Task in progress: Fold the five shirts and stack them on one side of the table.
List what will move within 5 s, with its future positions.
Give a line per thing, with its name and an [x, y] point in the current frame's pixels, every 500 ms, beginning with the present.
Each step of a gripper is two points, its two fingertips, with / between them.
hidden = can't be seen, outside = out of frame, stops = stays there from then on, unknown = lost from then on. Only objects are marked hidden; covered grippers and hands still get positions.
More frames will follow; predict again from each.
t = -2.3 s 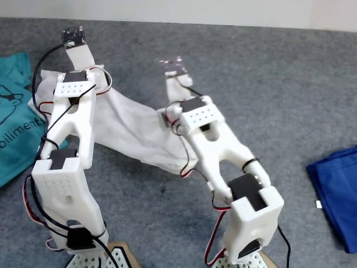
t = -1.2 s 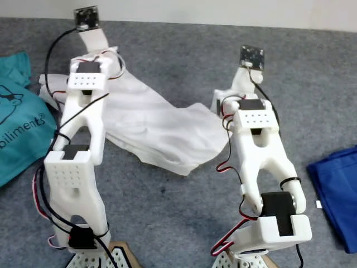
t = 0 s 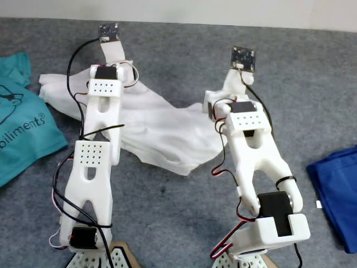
white T-shirt with bear print: [138, 120] [138, 120] [137, 120] [137, 119] [136, 115] [132, 113] [129, 116] [128, 122] [126, 128] [119, 131] [116, 132]
left gripper: [114, 79]/[119, 79] [108, 79]/[114, 79] [103, 79]/[108, 79] [106, 81]/[112, 80] [105, 68]/[111, 67] [100, 63]/[106, 63] [92, 76]/[98, 76] [82, 105]/[88, 105] [74, 134]/[80, 134] [73, 159]/[79, 159] [73, 169]/[79, 169]
right gripper: [213, 123]/[227, 125] [213, 124]/[224, 125] [212, 125]/[221, 126] [211, 122]/[216, 122] [209, 121]/[214, 121] [200, 119]/[205, 119] [191, 120]/[196, 118] [191, 118]/[196, 117] [188, 118]/[195, 117] [177, 122]/[189, 119] [163, 127]/[178, 121]

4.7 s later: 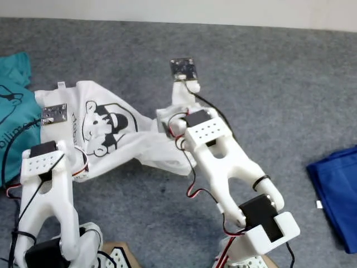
white T-shirt with bear print: [116, 132] [116, 132] [118, 132] [118, 132] [119, 131] [118, 119] [113, 107] [87, 117] [44, 148] [70, 123] [145, 120]
left gripper: [73, 169]/[79, 169] [73, 170]/[79, 169] [74, 170]/[80, 170] [74, 170]/[80, 170] [75, 168]/[81, 167] [56, 128]/[63, 126] [28, 84]/[36, 80] [7, 63]/[13, 60] [13, 75]/[15, 72] [77, 71]/[87, 70] [174, 37]/[182, 40]
right gripper: [172, 124]/[187, 119] [157, 128]/[173, 122] [151, 141]/[165, 134] [160, 137]/[165, 134] [172, 126]/[178, 124] [195, 106]/[203, 105] [215, 91]/[225, 91] [244, 85]/[253, 86] [268, 94]/[275, 95] [229, 114]/[237, 113] [255, 112]/[263, 113]

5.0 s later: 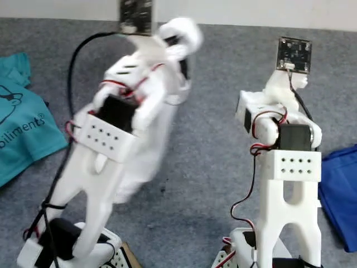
white T-shirt with bear print: [145, 120] [211, 92] [178, 126] [173, 132] [166, 133] [166, 133] [166, 133] [166, 133] [166, 133] [163, 131] [157, 111]
left gripper: [174, 37]/[182, 40] [193, 26]/[201, 31] [118, 114]/[126, 116] [113, 150]/[119, 151] [99, 149]/[106, 150] [100, 150]/[107, 151] [100, 150]/[107, 151] [100, 150]/[107, 151] [100, 149]/[106, 150] [96, 134]/[102, 134] [81, 82]/[88, 80]
right gripper: [255, 112]/[263, 113] [262, 111]/[270, 113] [250, 116]/[261, 118] [223, 124]/[239, 124] [198, 117]/[214, 114] [190, 121]/[206, 116] [185, 129]/[200, 124] [181, 137]/[194, 133] [181, 144]/[187, 141] [191, 132]/[197, 130] [210, 105]/[216, 104]

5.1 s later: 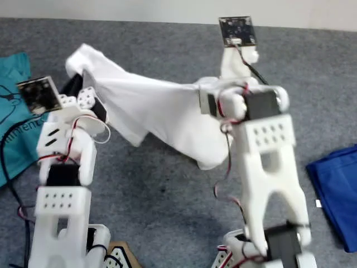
white T-shirt with bear print: [156, 106] [120, 96] [112, 126] [137, 114] [142, 104] [145, 111] stops
left gripper: [79, 73]/[85, 70] [41, 60]/[50, 55] [22, 81]/[31, 73] [66, 47]/[73, 45] [73, 40]/[89, 29] [67, 49]/[90, 40] [59, 78]/[85, 71] [63, 110]/[88, 104] [70, 120]/[92, 114] [73, 119]/[93, 116] [80, 123]/[94, 120]
right gripper: [214, 100]/[220, 99] [219, 104]/[230, 102] [228, 114]/[238, 111] [201, 81]/[208, 79] [202, 67]/[212, 65] [204, 73]/[220, 70] [213, 89]/[230, 85] [218, 122]/[235, 118] [215, 146]/[233, 141] [213, 155]/[229, 150] [213, 155]/[229, 150]

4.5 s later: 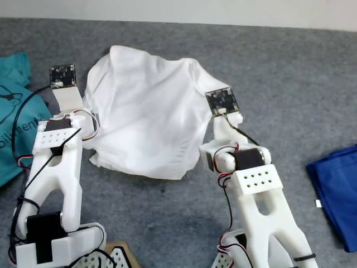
white T-shirt with bear print: [146, 113] [146, 113] [146, 113] [145, 113] [140, 111] [132, 109] stops
left gripper: [73, 119]/[93, 116] [80, 123]/[94, 120] [88, 126]/[95, 125] [85, 124]/[90, 124] [49, 108]/[54, 106] [27, 104]/[32, 101] [24, 103]/[29, 100] [26, 103]/[31, 100] [27, 104]/[32, 101] stops
right gripper: [213, 155]/[229, 150] [213, 155]/[229, 150] [213, 155]/[229, 150] [212, 157]/[229, 151] [211, 159]/[227, 154] [191, 168]/[207, 160] [177, 175]/[192, 166] [173, 174]/[181, 169] [175, 160]/[180, 157] [179, 141]/[191, 136] [174, 163]/[187, 154]

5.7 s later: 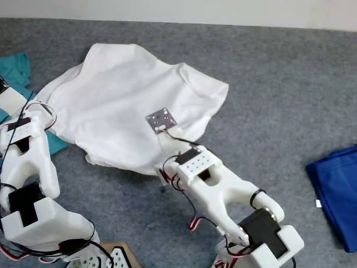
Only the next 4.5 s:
white T-shirt with bear print: [131, 108] [128, 101] [126, 95] stops
right gripper: [169, 171]/[175, 167] [178, 133]/[184, 130] [180, 105]/[185, 102] [181, 92]/[189, 89] [169, 104]/[182, 99] [147, 126]/[159, 120] [154, 130]/[161, 126] [167, 115]/[173, 112] stops

